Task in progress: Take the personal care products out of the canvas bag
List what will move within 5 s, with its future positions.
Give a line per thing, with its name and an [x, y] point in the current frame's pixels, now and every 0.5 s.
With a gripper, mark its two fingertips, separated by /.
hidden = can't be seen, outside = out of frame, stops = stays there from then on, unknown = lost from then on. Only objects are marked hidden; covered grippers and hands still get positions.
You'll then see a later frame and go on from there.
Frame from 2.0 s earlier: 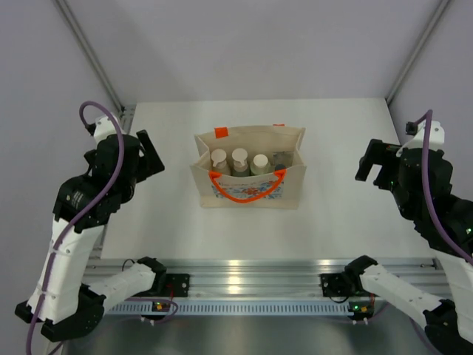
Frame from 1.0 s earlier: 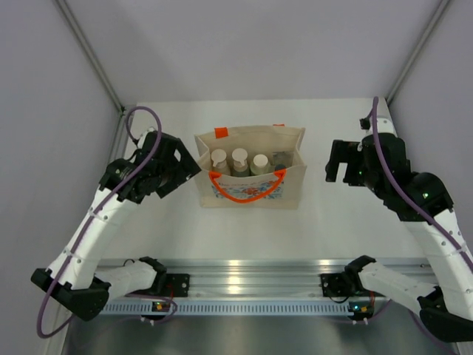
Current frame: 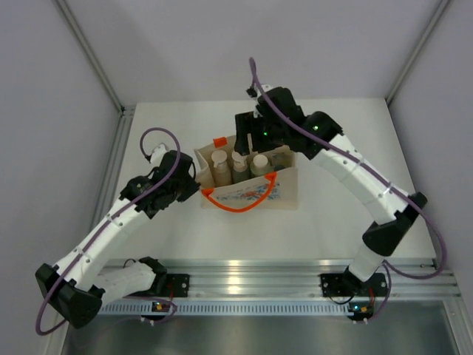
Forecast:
beige pump bottle: [221, 170] [221, 170] [221, 170] [221, 170] [221, 170] [221, 170] [221, 170] [221, 167] [225, 162] [233, 154] [257, 136]
robot's right gripper: [236, 148]/[256, 143] [213, 152]/[231, 148] [210, 160]/[227, 155] [211, 159]/[227, 154] [212, 160]/[225, 157] [212, 160]/[224, 157] [212, 162]/[224, 157] [211, 156]/[224, 151] [214, 143]/[227, 137] [219, 131]/[233, 124] [244, 109]/[260, 102]

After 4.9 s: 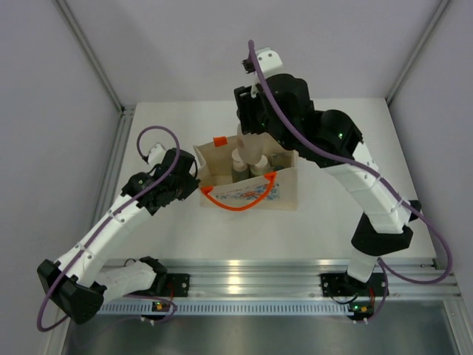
beige pump bottle: [250, 138] [302, 123] [348, 129] [342, 161] [336, 166] stops
robot's right gripper: [240, 111]/[256, 105] [297, 82]/[314, 80] [349, 94]/[366, 94] [344, 135]/[358, 136] [337, 144]/[350, 145] [309, 108]/[337, 106] [229, 156]/[255, 147] [230, 160]/[252, 150] [229, 158]/[246, 149] [231, 158]/[244, 151] [234, 163]/[245, 157]

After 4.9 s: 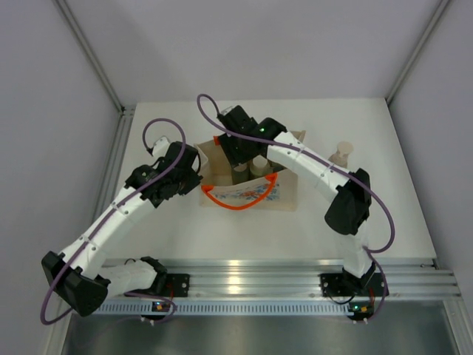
dark green pump bottle: [240, 169] [240, 169] [240, 169] [240, 169] [241, 163] [243, 158] [247, 158] [262, 152] [272, 147] [291, 139] [318, 126]
robot's right gripper: [234, 163]/[246, 156] [234, 163]/[245, 157] [235, 163]/[246, 157] [235, 163]/[246, 157] [237, 151]/[249, 144] [241, 142]/[253, 135] [245, 138]/[258, 131] [257, 126]/[271, 119] [270, 116]/[285, 109] [288, 105]/[305, 99] [324, 91]/[341, 88]

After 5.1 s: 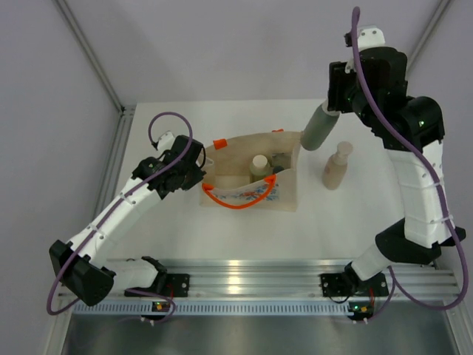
dark green pump bottle: [321, 124] [371, 133] [370, 156] [368, 167] stops
robot's left gripper: [199, 177]/[199, 177] [199, 178]/[199, 177] [199, 176]/[199, 176] [200, 176]/[200, 175] [200, 176]/[200, 176] [199, 175]/[200, 175] [196, 185]/[196, 185] [197, 186]/[197, 186] [196, 191]/[197, 191] [198, 193]/[198, 193] [199, 194]/[199, 194]
robot's right gripper: [332, 91]/[349, 89] [384, 100]/[402, 101] [394, 134]/[409, 138] [374, 146]/[392, 150] [352, 115]/[380, 119] [247, 170]/[267, 164] [251, 184]/[269, 177] [249, 177]/[269, 170] [249, 166]/[269, 159] stops

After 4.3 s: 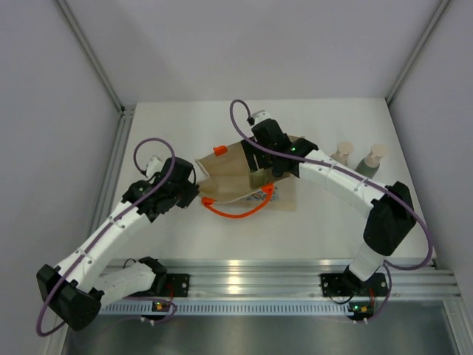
light green bottle with white cap: [259, 173] [258, 172] [258, 172] [258, 171] [256, 169] [253, 163] [253, 154] [291, 149] [329, 165] [339, 196] [331, 208]
robot's left gripper: [197, 192]/[198, 192] [199, 194]/[199, 193] [199, 194]/[200, 194] [200, 195]/[200, 195] [201, 195]/[201, 195] [200, 195]/[201, 194] [200, 193]/[200, 193] [200, 190]/[200, 190] [201, 189]/[201, 189] [203, 185]/[203, 185] [206, 181]/[206, 181]
robot's right gripper: [252, 163]/[271, 155] [252, 164]/[270, 155] [252, 169]/[267, 160] [251, 165]/[261, 159] [251, 166]/[261, 160] [246, 157]/[256, 150] [246, 146]/[257, 138] [280, 131]/[294, 123] [334, 139]/[350, 135] [336, 183]/[350, 182] [330, 195]/[342, 196]

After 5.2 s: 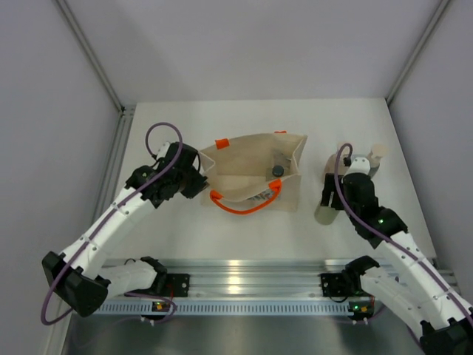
silvery translucent tube: [282, 162] hidden hidden hidden hidden hidden [286, 163] [287, 163] [287, 163] [285, 161] [281, 152]
robot's right gripper: [325, 191]/[346, 192] [299, 143]/[308, 141] [266, 181]/[275, 177] [269, 174]/[285, 166] [265, 163]/[291, 158] [269, 167]/[295, 163] [271, 155]/[292, 145] [281, 154]/[293, 145] [282, 160]/[285, 157] [281, 158]/[282, 158] [278, 145]/[279, 145]

